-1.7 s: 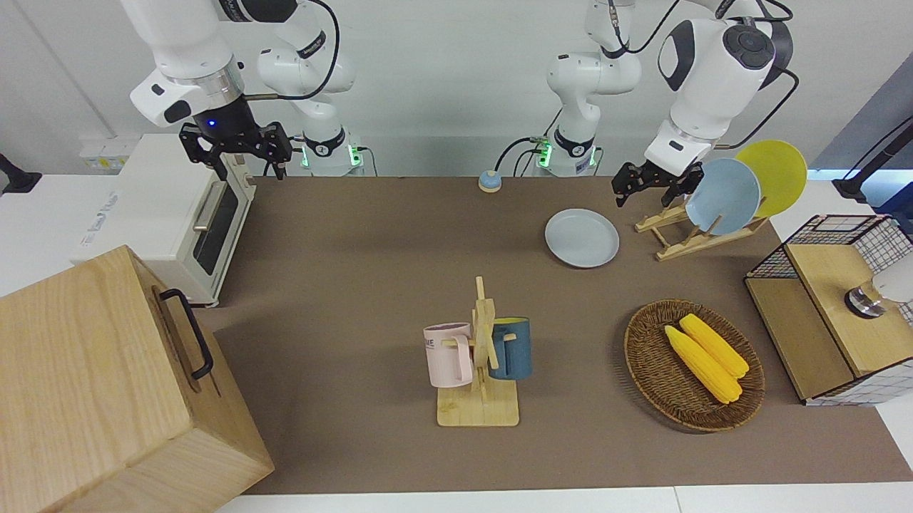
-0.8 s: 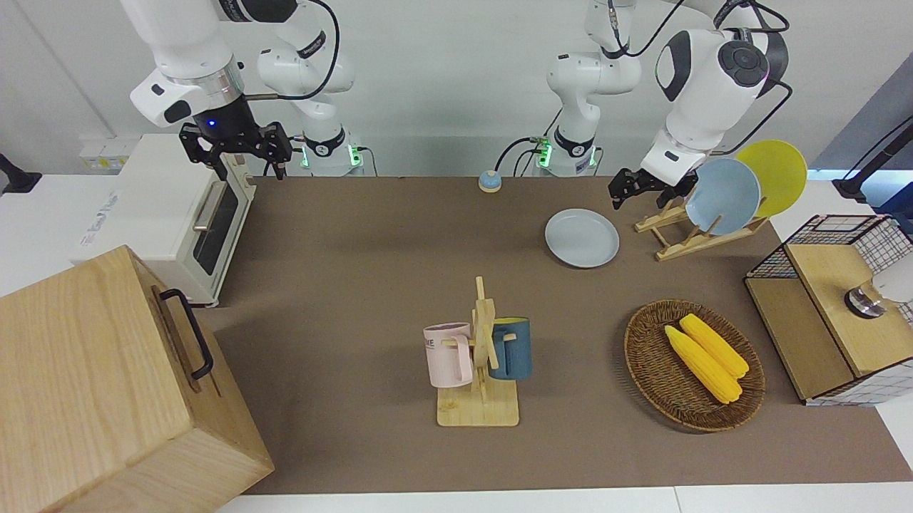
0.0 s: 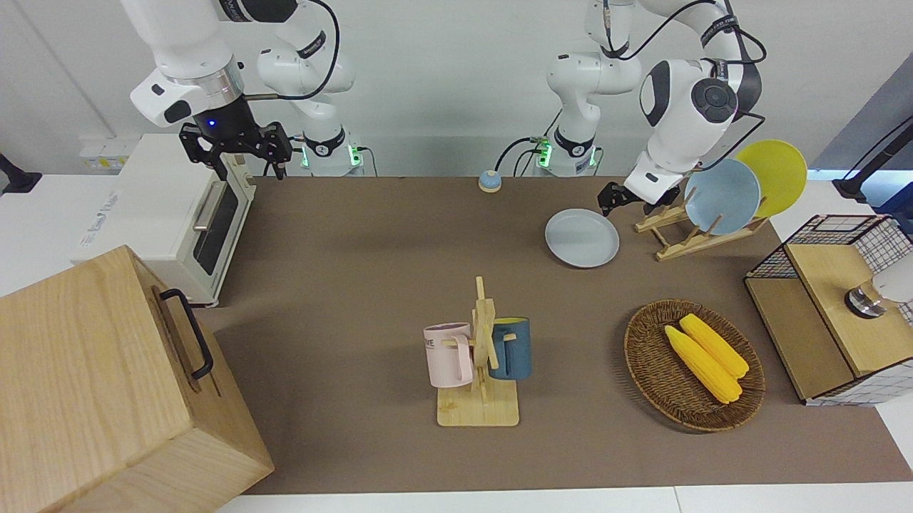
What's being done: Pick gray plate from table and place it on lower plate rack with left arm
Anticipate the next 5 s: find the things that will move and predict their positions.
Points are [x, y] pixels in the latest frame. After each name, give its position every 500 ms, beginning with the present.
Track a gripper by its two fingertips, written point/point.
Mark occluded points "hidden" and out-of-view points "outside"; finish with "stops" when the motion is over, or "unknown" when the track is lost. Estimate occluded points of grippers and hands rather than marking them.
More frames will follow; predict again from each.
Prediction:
robot's left gripper: [607, 213]/[645, 211] [601, 216]/[638, 215] [600, 221]/[636, 220] [597, 227]/[632, 226] [595, 232]/[628, 231] [592, 237]/[625, 237] [599, 240]/[618, 240] [609, 240]/[613, 240] [611, 240]/[615, 240] [620, 235]/[623, 235] [627, 220]/[629, 220]

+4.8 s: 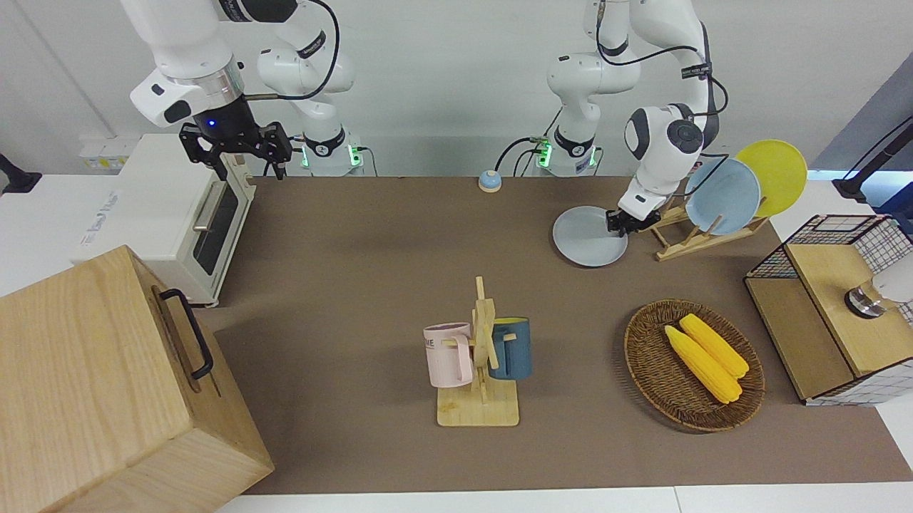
gray plate: [589, 237] [594, 227] [599, 218] [602, 211] [618, 194] [648, 185] [664, 183] [671, 188] [677, 194] [680, 199] [678, 205]
robot's left gripper: [624, 227]/[626, 227] [630, 214]/[632, 214] [634, 205]/[637, 205] [641, 190]/[643, 190] [657, 172]/[659, 171] [680, 162]/[682, 161] [701, 152]/[703, 151] [707, 156]/[709, 154] [703, 165]/[706, 163] [703, 173]/[705, 171] [698, 183]/[700, 181]

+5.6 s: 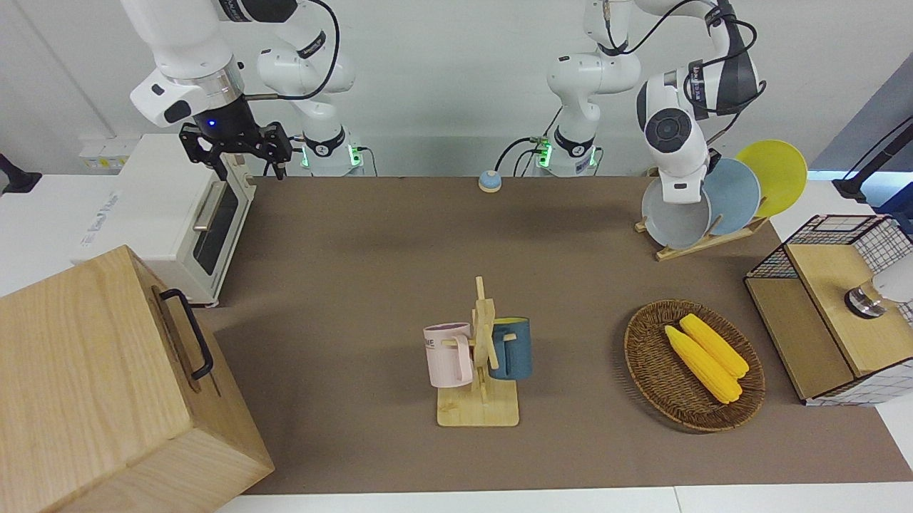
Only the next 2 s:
robot's left gripper: [695, 187]/[701, 182] [682, 197]/[712, 170] [668, 201]/[701, 173] [632, 194]/[669, 175] [604, 197]/[644, 192]

